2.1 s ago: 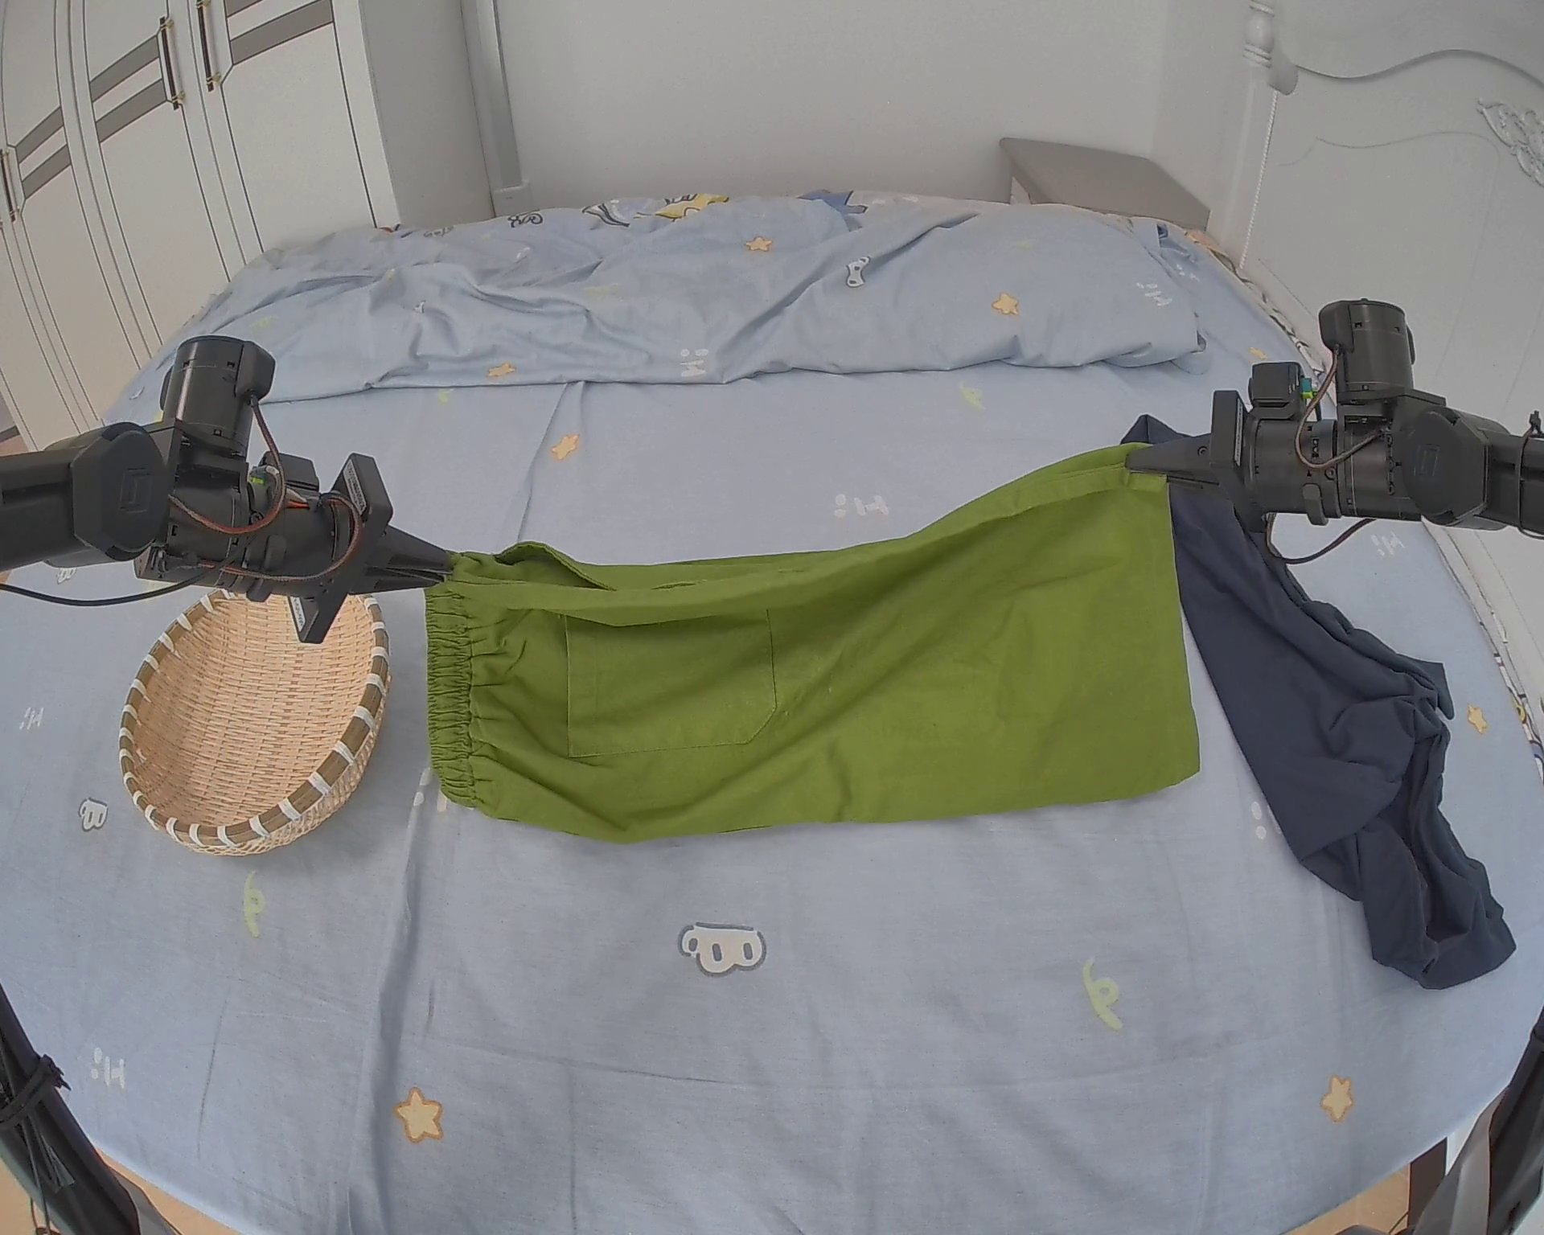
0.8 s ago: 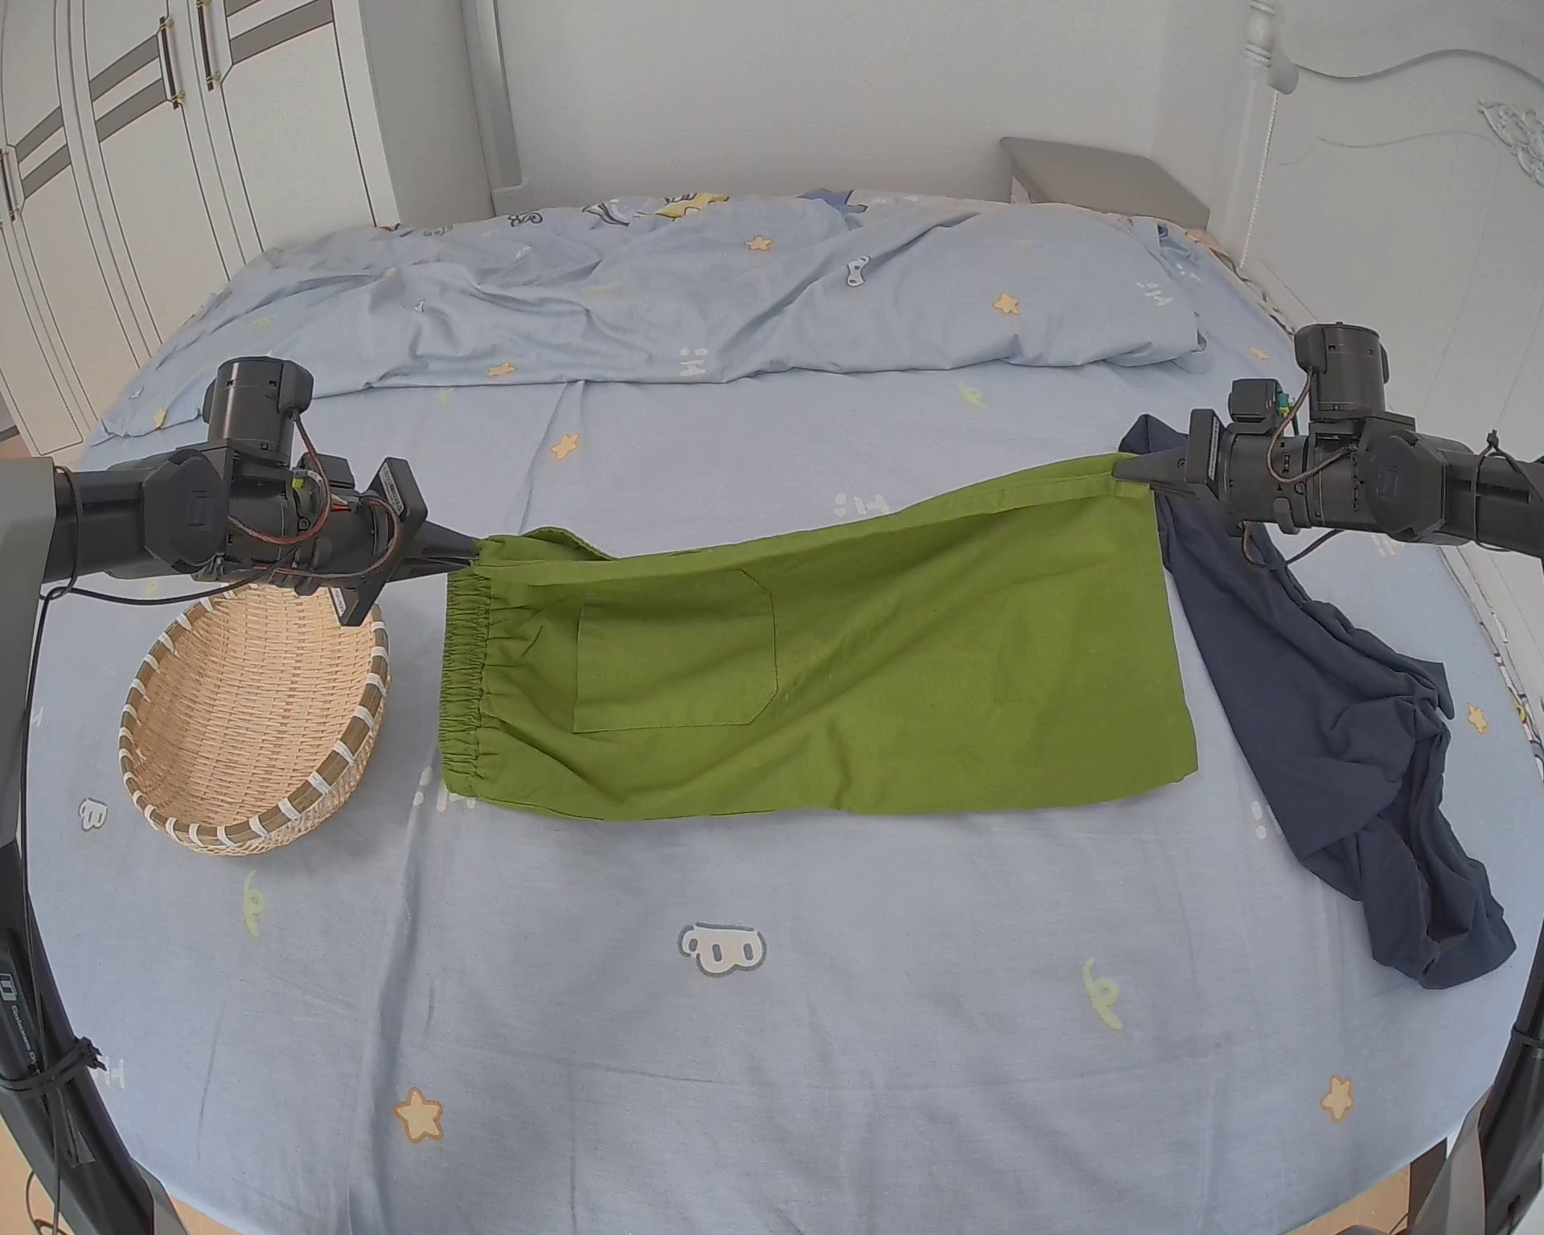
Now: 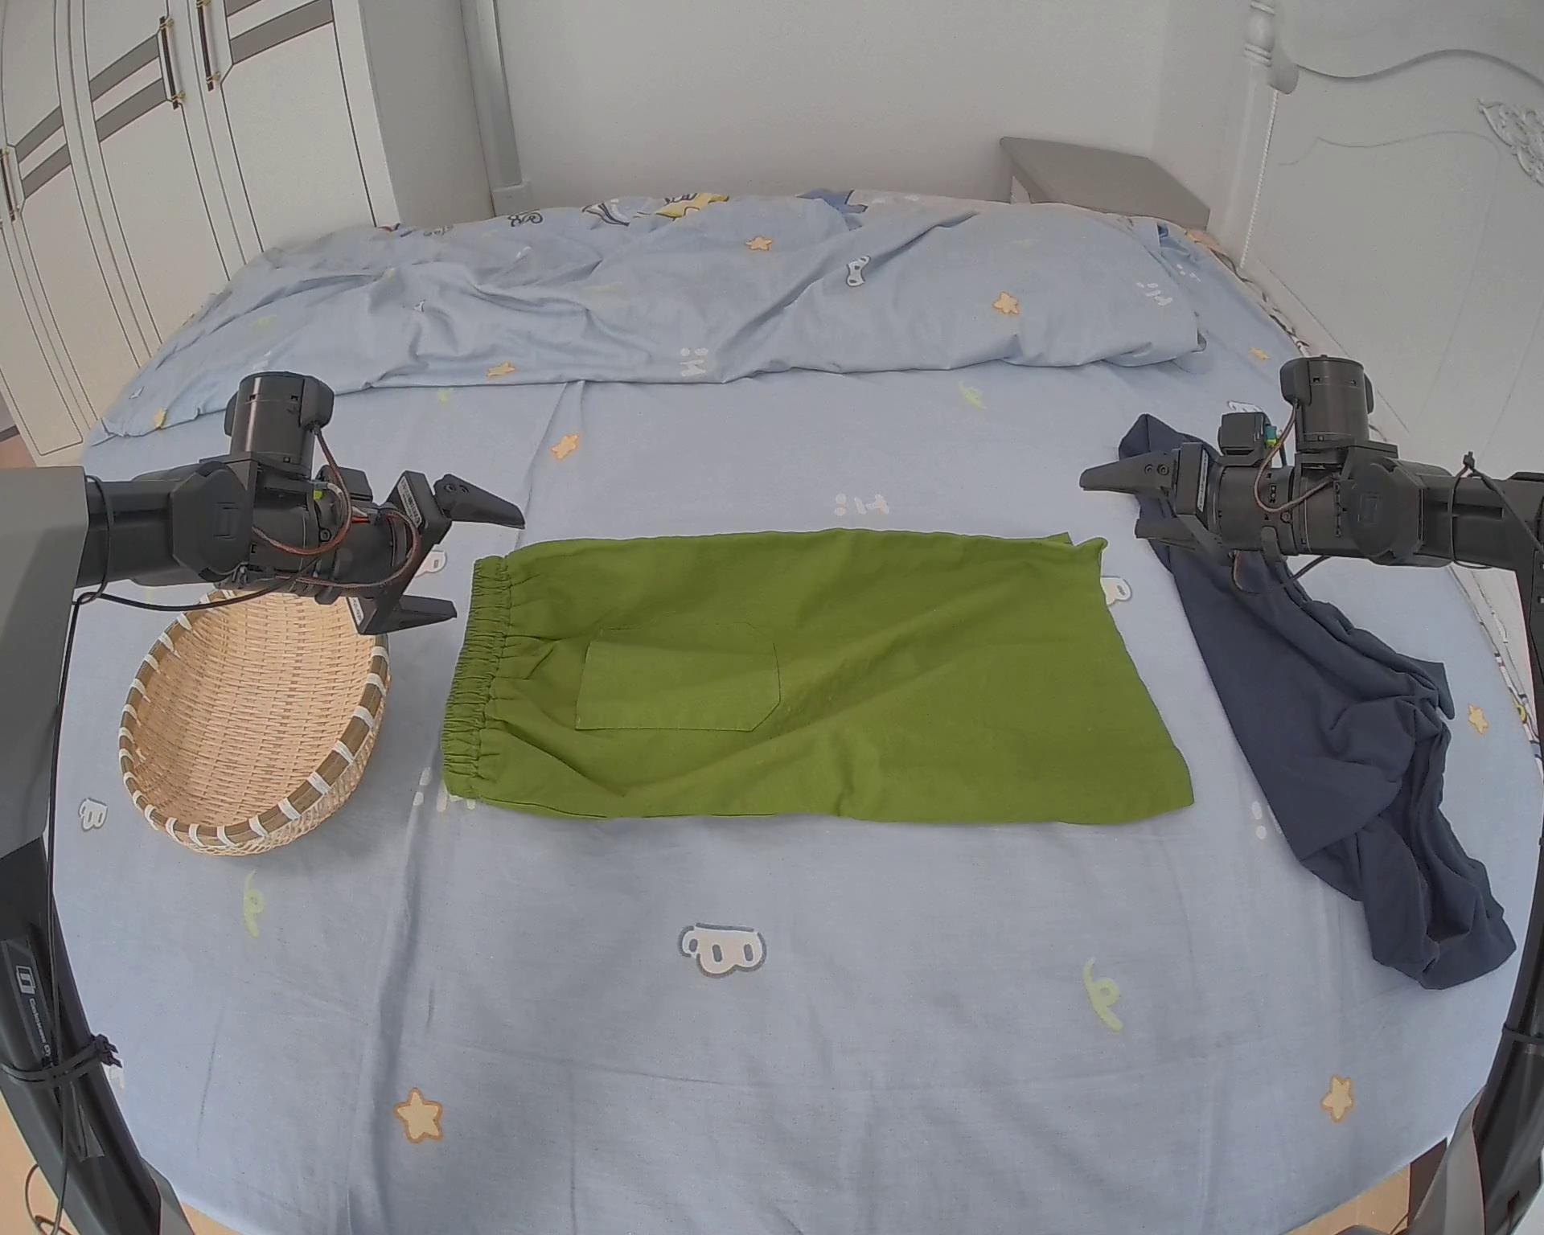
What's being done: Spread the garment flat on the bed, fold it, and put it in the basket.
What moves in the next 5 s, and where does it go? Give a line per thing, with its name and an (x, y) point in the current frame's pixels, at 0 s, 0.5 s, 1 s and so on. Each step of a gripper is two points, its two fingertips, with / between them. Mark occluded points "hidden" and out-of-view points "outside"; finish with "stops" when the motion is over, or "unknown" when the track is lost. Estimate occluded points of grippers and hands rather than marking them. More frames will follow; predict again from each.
robot's left gripper: (448, 601)/(511, 515) (485, 600)/(554, 510) (540, 626)/(607, 542) (537, 586)/(583, 495) (518, 585)/(564, 493) (445, 687)/(506, 614) (454, 705)/(514, 643) (455, 727)/(523, 679) (447, 719)/(518, 679) (479, 732)/(551, 694) (499, 720)/(559, 664)
robot's right gripper: (1079, 486)/(1131, 532) (1091, 567)/(1144, 615) (1077, 626)/(1128, 669) (1050, 696)/(1104, 733) (1061, 725)/(1114, 760) (1085, 687)/(1136, 725) (1078, 671)/(1129, 705) (1074, 675)/(1125, 707) (1071, 679)/(1122, 711) (1066, 684)/(1118, 715) (1062, 688)/(1114, 718)

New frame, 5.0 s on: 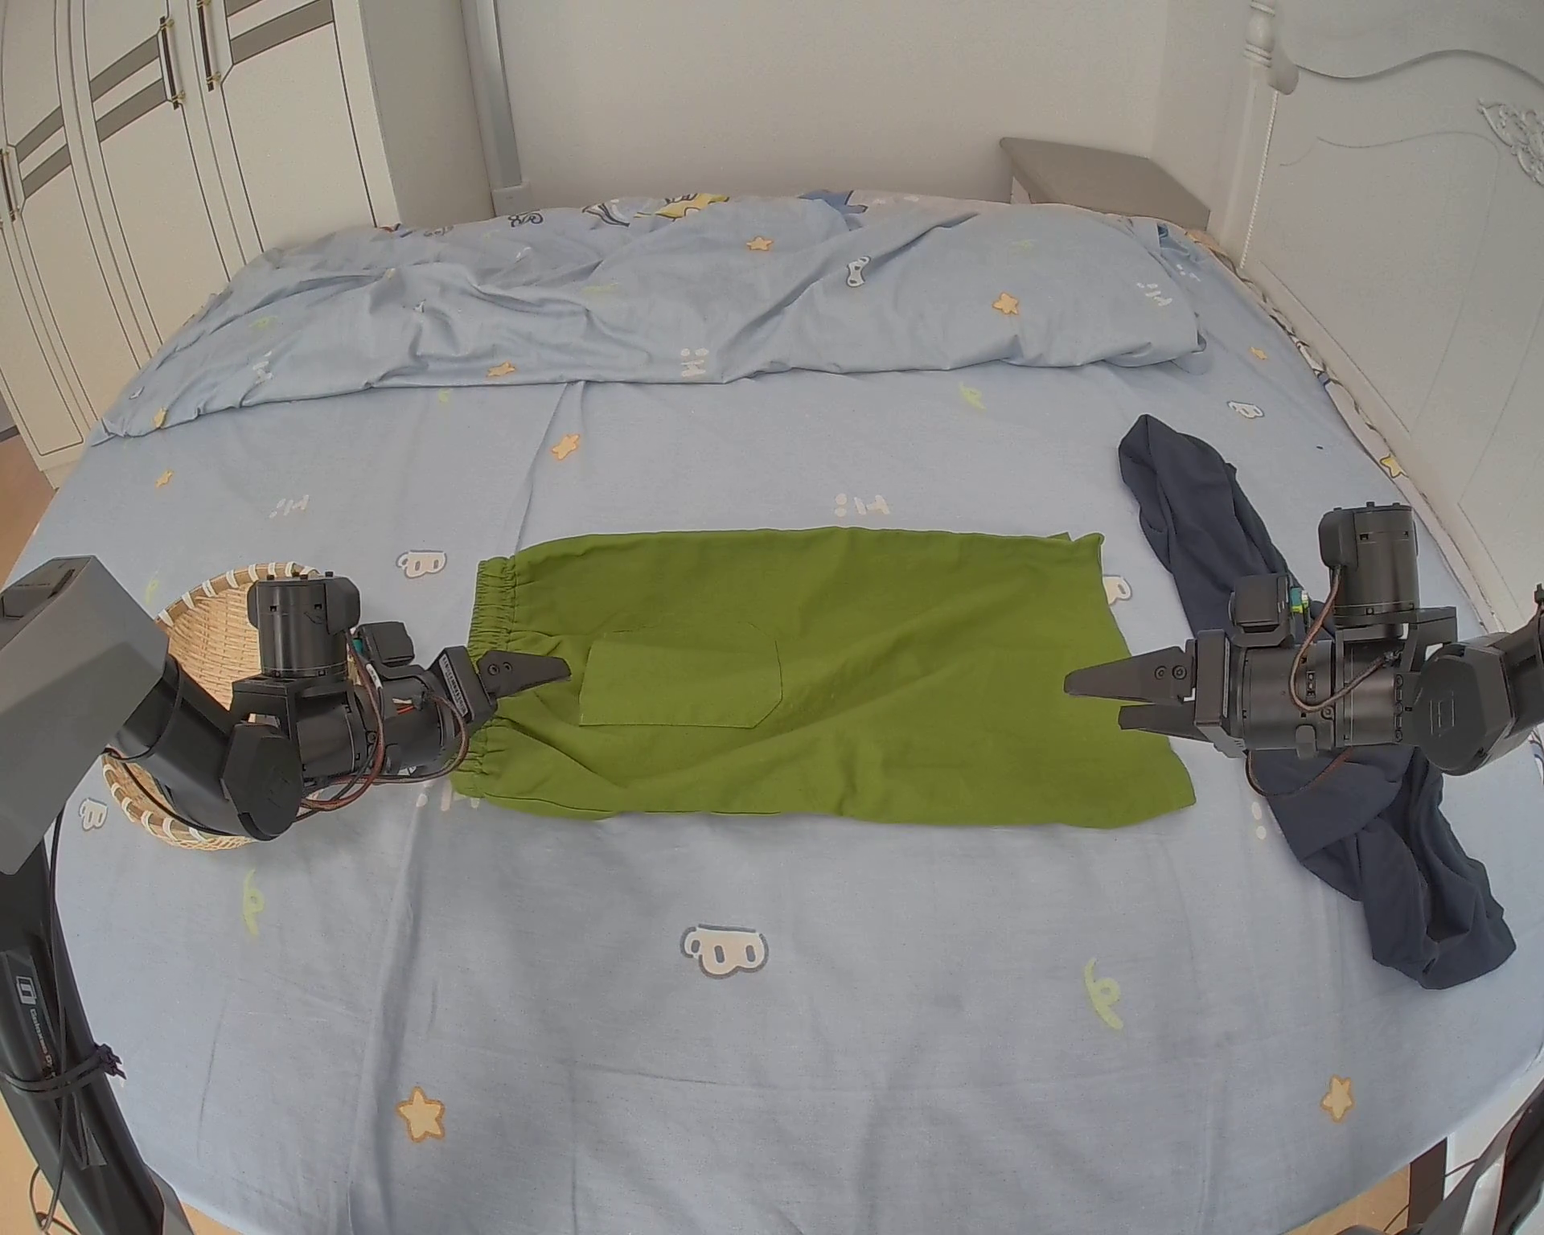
green shorts: (808, 678) (803, 676) (785, 674) (774, 673) (774, 675) (772, 678) (777, 681) (787, 708) (800, 792) (805, 910) (802, 1004)
robot's left gripper: (499, 720)/(559, 664) (511, 688)/(519, 679) (470, 644)/(478, 634) (466, 638)/(474, 629) (469, 643)/(477, 633) (470, 644)/(478, 634) (469, 644)/(477, 634) (462, 699)/(470, 689) (438, 789)/(446, 780) (422, 979)/(432, 974) (415, 1022)/(425, 1018)
robot's right gripper: (1062, 688)/(1114, 718) (1069, 679)/(1120, 711) (1096, 656)/(1147, 695) (1082, 683)/(1134, 723) (1051, 716)/(1106, 750) (1032, 731)/(1080, 766) (1083, 734)/(1087, 737) (1109, 747)/(1113, 751) (1161, 828)/(1164, 832) (1172, 1022)/(1176, 1022) (1173, 1076)/(1181, 1074)

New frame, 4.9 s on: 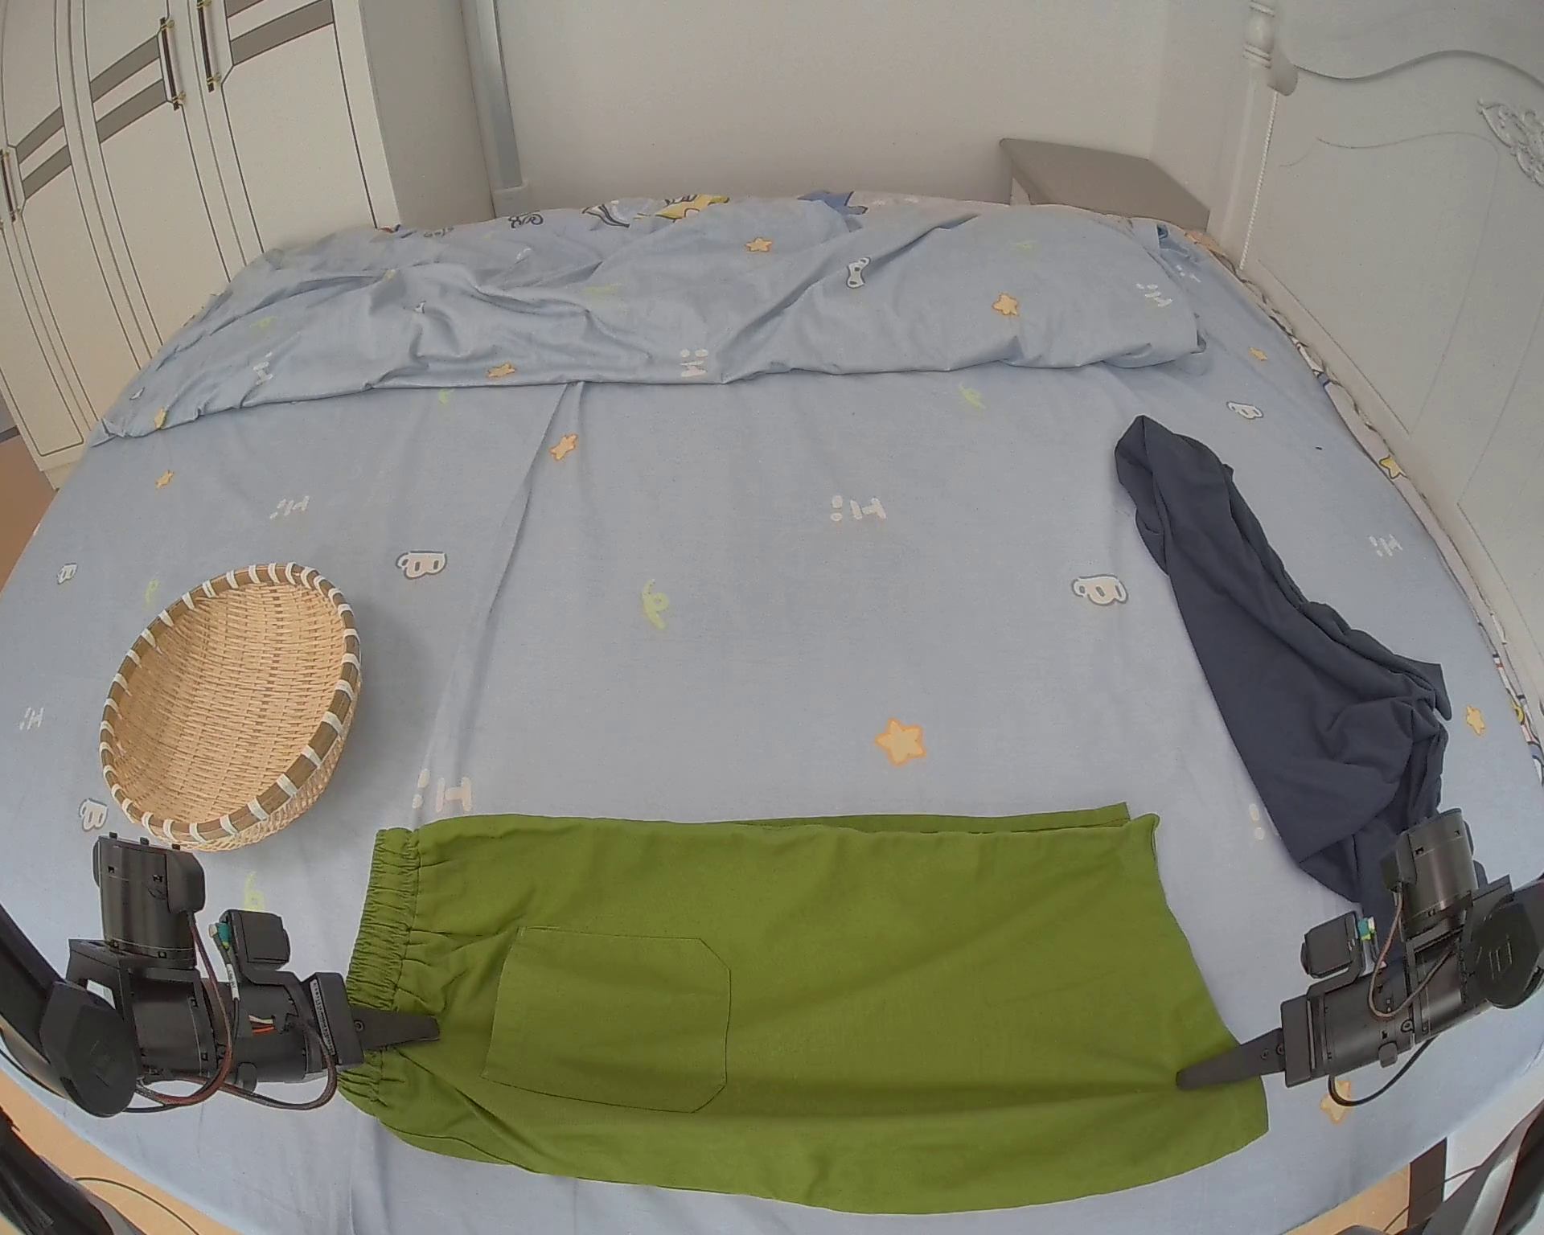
green shorts: (808, 1003) (777, 1008) (715, 1007) (700, 1000) (732, 995) (786, 1001) (835, 1012) (875, 1023) (885, 1037) stops
robot's left gripper: (415, 1020)/(425, 1016) (392, 1008)/(402, 1004) (293, 972)/(306, 970) (307, 896)/(324, 897) (414, 872)/(434, 877) (688, 952)/(716, 961) (893, 1037)/(925, 1047) (980, 1029)/(1010, 1037) (1012, 991)/(1217, 1000) (848, 943)/(1009, 927) (604, 929)/(699, 905)
robot's right gripper: (1176, 1077)/(1180, 1077) (1169, 1024)/(1211, 1016) (1206, 814)/(1240, 814) (1207, 737)/(1238, 738) (1119, 846)/(1165, 824) (1112, 859)/(1161, 836) (1117, 852)/(1166, 830) (1122, 845)/(1170, 825) (1123, 843)/(1172, 824) (1118, 853)/(1166, 832) (1075, 948)/(1121, 897)

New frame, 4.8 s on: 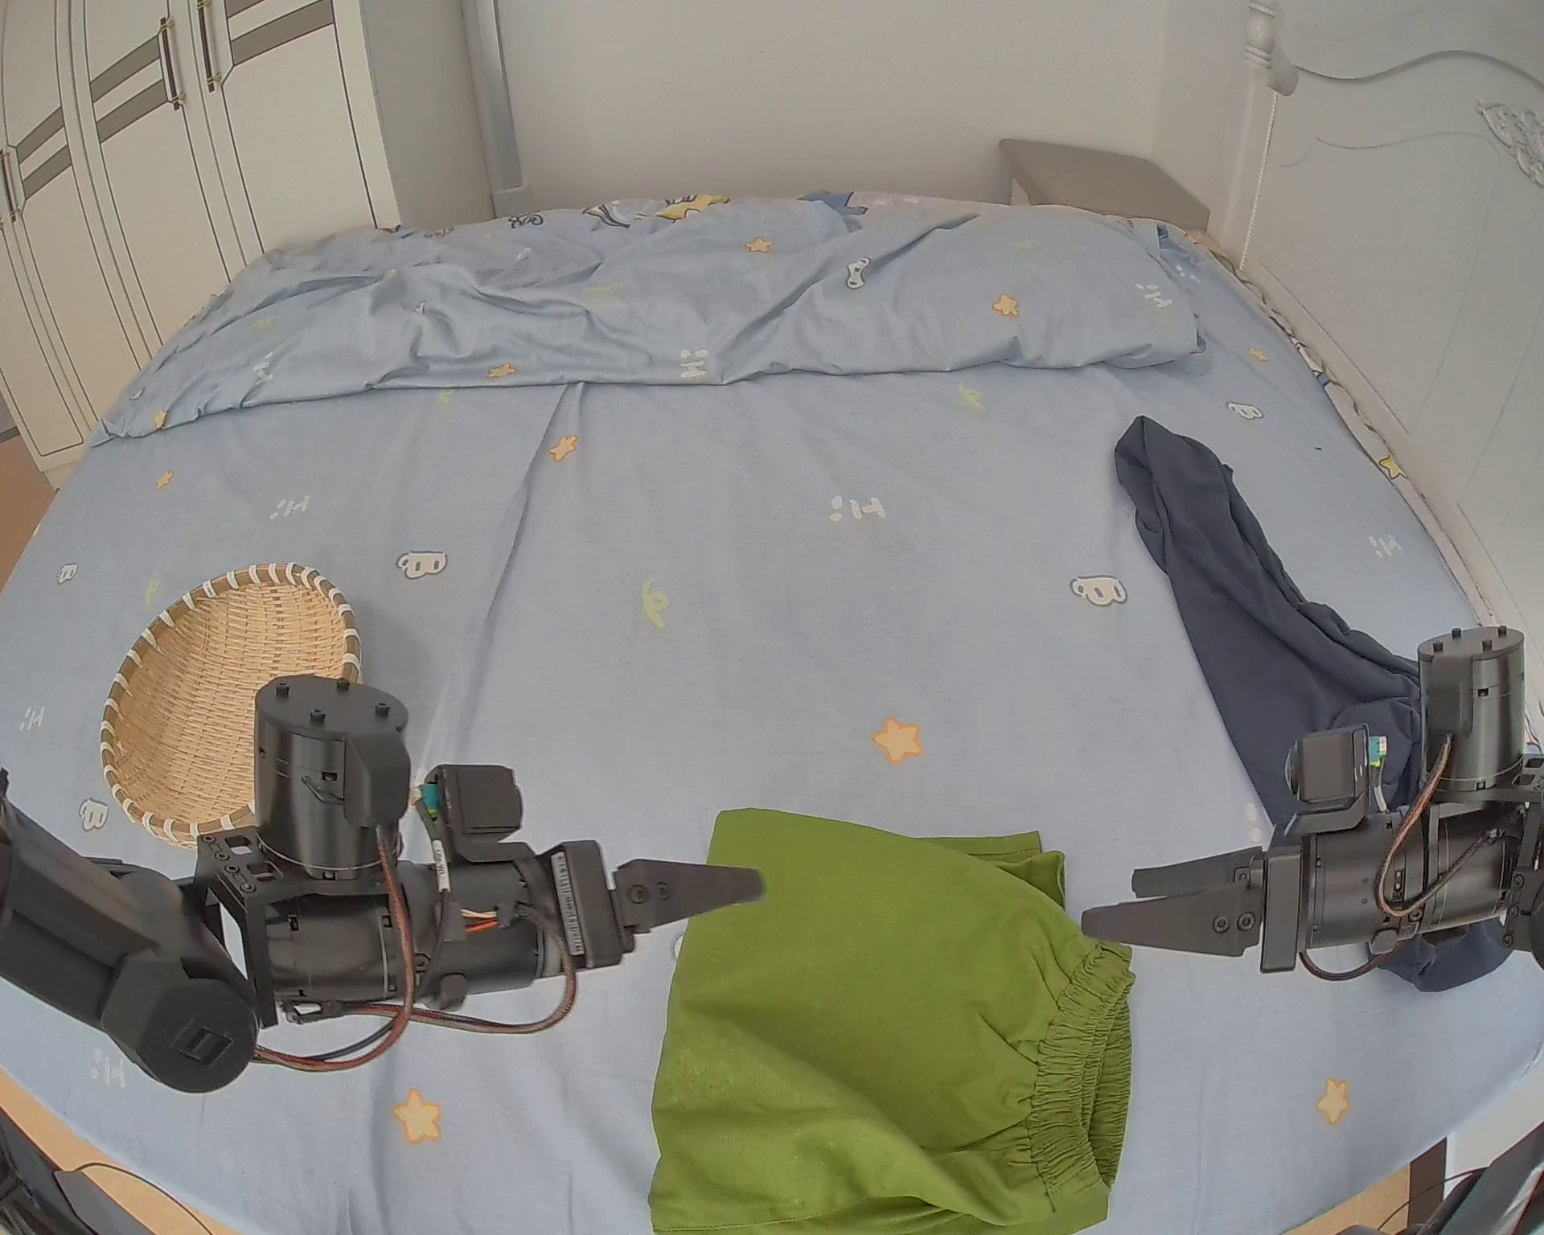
green shorts: (885, 1037) (885, 1037) (885, 1037) (885, 1037) (859, 1008) (743, 912) (707, 857) (703, 840) (678, 780) (634, 685) (542, 554)
woven wicker basket: (232, 707) (232, 707) (232, 707) (232, 707) (232, 707) (232, 707) (260, 711) (339, 715) (379, 723) (383, 734) (384, 736)
robot's left gripper: (644, 906)/(749, 873) (653, 989)/(746, 979) (712, 1054)/(795, 1054) (768, 1059)/(848, 1065) (769, 1018)/(776, 1016) (657, 891)/(664, 885) (626, 824)/(633, 817) (627, 818)/(634, 810) (636, 752)/(644, 746) (615, 631)/(624, 628) (523, 476)/(531, 473)
robot's right gripper: (1080, 924)/(1128, 883) (1083, 951)/(1126, 895) (1082, 952)/(1125, 896) (1080, 949)/(1124, 894) (1082, 946)/(1126, 893) (1094, 921)/(1138, 875) (1097, 915)/(1141, 870) (1101, 908)/(1145, 864) (1108, 893)/(1152, 854) (1111, 887)/(1155, 849) (1119, 880)/(1161, 841)

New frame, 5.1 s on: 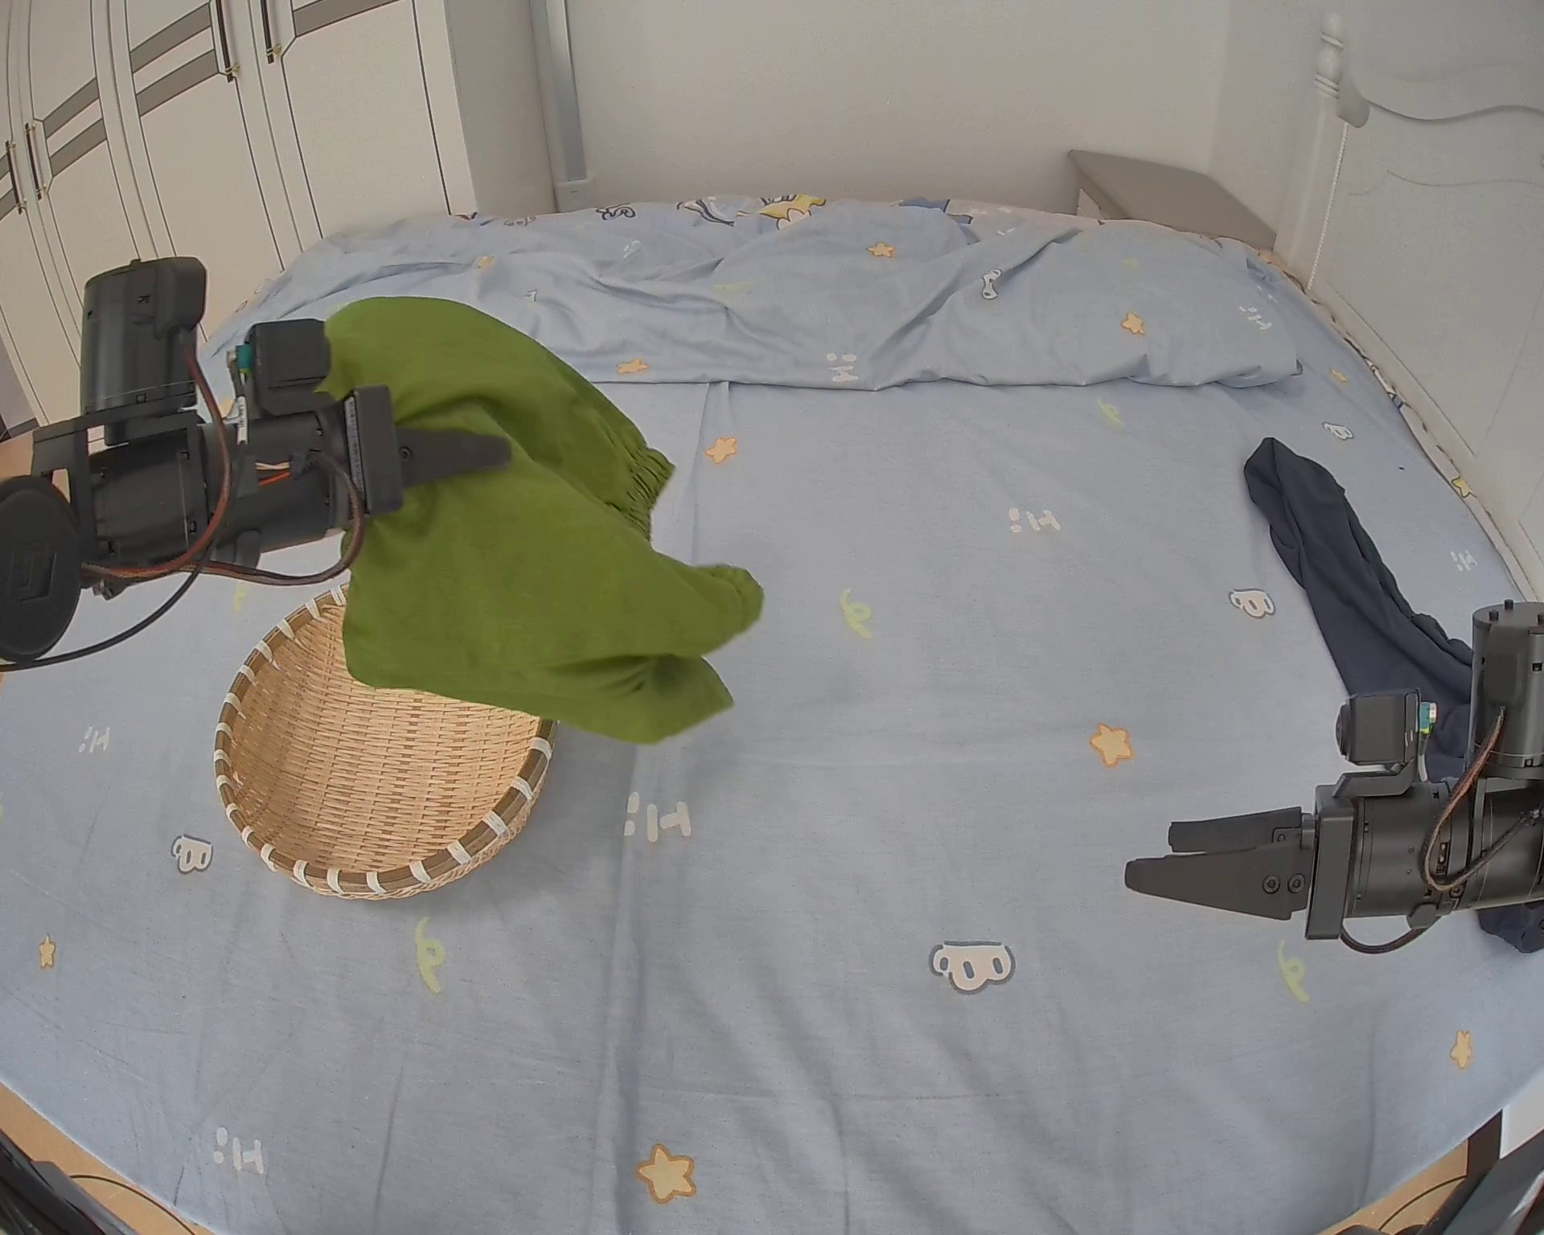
green shorts: (521, 526) (441, 620) (440, 700) (430, 706) stops
robot's left gripper: (481, 434)/(489, 430) (379, 551)/(386, 546) (335, 681)/(341, 676) (334, 716)/(340, 711) (274, 733)/(347, 677) (174, 643)/(256, 589) (46, 731)/(119, 703) (81, 1045)/(165, 1100) (68, 1035)/(177, 1096) stops
robot's right gripper: (1123, 877)/(1164, 837) (1142, 873)/(1179, 828) (1156, 886)/(1186, 832) (1160, 887)/(1189, 831) (1160, 887)/(1188, 831) (1198, 911)/(1218, 833) (1344, 1060)/(1357, 937) (1369, 1196)/(1417, 1076) (1443, 1048)/(1506, 988) (1463, 1020)/(1541, 977) (1443, 1048)/(1524, 982)

